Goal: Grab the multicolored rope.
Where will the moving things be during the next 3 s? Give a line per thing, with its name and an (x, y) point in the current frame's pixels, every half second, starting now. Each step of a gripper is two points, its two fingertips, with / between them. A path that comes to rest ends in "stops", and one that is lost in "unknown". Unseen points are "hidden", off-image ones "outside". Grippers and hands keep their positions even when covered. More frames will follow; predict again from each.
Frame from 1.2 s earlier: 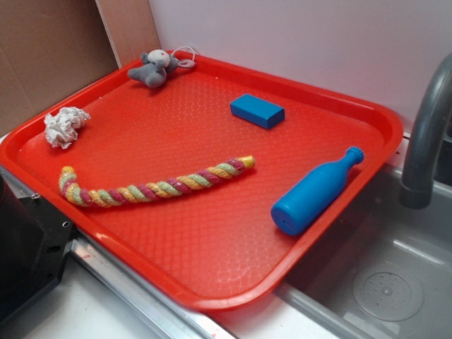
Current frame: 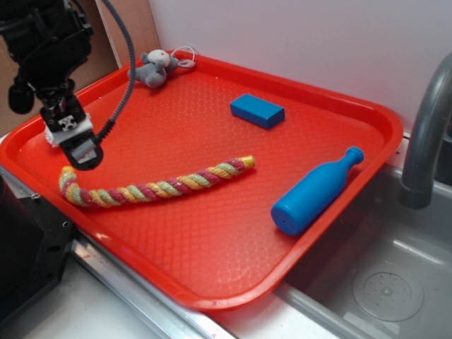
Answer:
multicolored twisted rope: (150, 189) (150, 189) (150, 189) (148, 193) (138, 174) (117, 103) (109, 23)
robot's right gripper: (82, 122)/(100, 154) (82, 121)/(101, 154) (122, 159)/(138, 197) (154, 180)/(169, 215) (130, 220)/(138, 240) (118, 104)/(131, 112) outside/(131, 2)

